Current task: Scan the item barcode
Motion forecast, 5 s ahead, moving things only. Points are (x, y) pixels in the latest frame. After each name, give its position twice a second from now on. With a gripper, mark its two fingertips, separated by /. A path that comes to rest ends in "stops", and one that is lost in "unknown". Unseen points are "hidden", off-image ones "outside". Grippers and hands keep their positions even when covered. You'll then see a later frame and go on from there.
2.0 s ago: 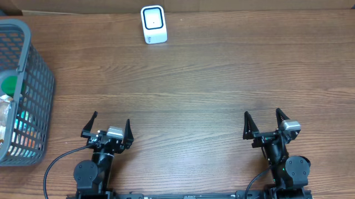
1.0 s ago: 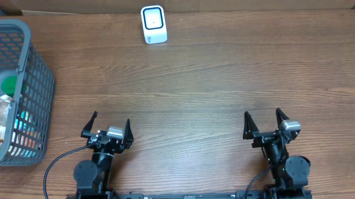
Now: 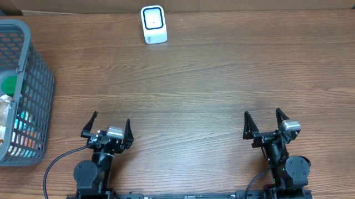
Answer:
robot's left gripper: (97, 113)/(127, 120) (97, 113)/(127, 120) (96, 113)/(126, 119) (96, 114)/(126, 119) (87, 111)/(121, 115) (90, 95)/(124, 102) (103, 83)/(134, 90) (117, 98)/(142, 101) (103, 89)/(129, 85) (8, 94)/(40, 68) outside

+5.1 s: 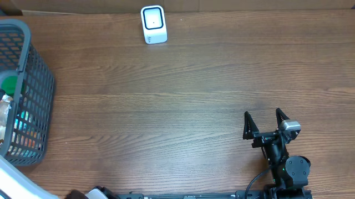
beige and brown food pouch: (2, 119) (2, 119) (2, 119) (2, 119) (2, 116) (1, 112) (0, 109) stops
robot's left gripper: outside outside outside/(1, 112) outside/(15, 120) (2, 143)/(19, 125) (6, 137)/(13, 130) outside outside outside outside outside

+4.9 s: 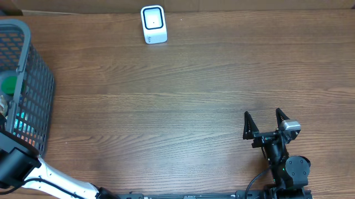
beige and brown food pouch: (2, 108) (2, 106) hidden hidden (126, 76) (165, 97) (173, 104) stops
robot's left gripper: outside outside outside (52, 76)/(52, 76) (127, 91)/(127, 91) (164, 104)/(164, 104) (168, 108)/(192, 97) (159, 64)/(187, 57) (62, 45)/(96, 27) outside outside

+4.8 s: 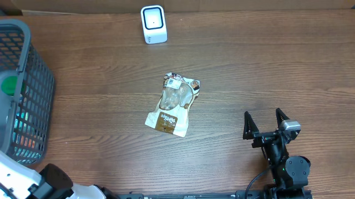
small orange tissue pack: (26, 140) (26, 140) (26, 140) (26, 140) (26, 140) (2, 126) (23, 94) (81, 86) (128, 98) (139, 108) (140, 109)
robot's left gripper: outside outside (14, 152)/(25, 125) (24, 155)/(33, 132) (28, 150)/(33, 140) outside/(0, 117) outside (87, 80)/(100, 75) (130, 96)/(141, 95) (129, 106)/(151, 103) (108, 73)/(134, 67)

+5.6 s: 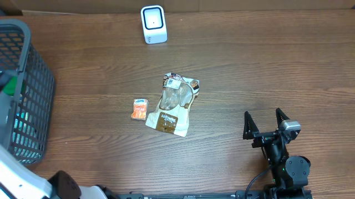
teal wipes packet: (23, 138) (23, 138) (23, 138) (23, 138) (23, 138) (10, 116) (8, 70) (70, 73) (120, 93) (125, 108) (124, 108)
robot's left gripper: outside outside (5, 150)/(23, 127) (22, 153)/(33, 138) (25, 149)/(32, 141) outside outside (88, 63)/(96, 61) (121, 94)/(126, 92) (115, 110)/(136, 105) (95, 72)/(125, 66)

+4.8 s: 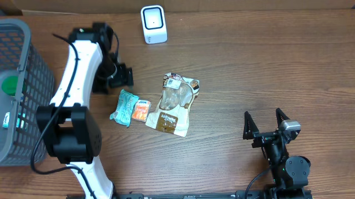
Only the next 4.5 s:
robot's left gripper: (108, 90)/(130, 85) (60, 62)/(98, 53) outside outside (3, 137)/(16, 113) (10, 139)/(22, 117) (10, 134)/(19, 118) (16, 131)/(21, 121) (23, 129)/(23, 128) outside

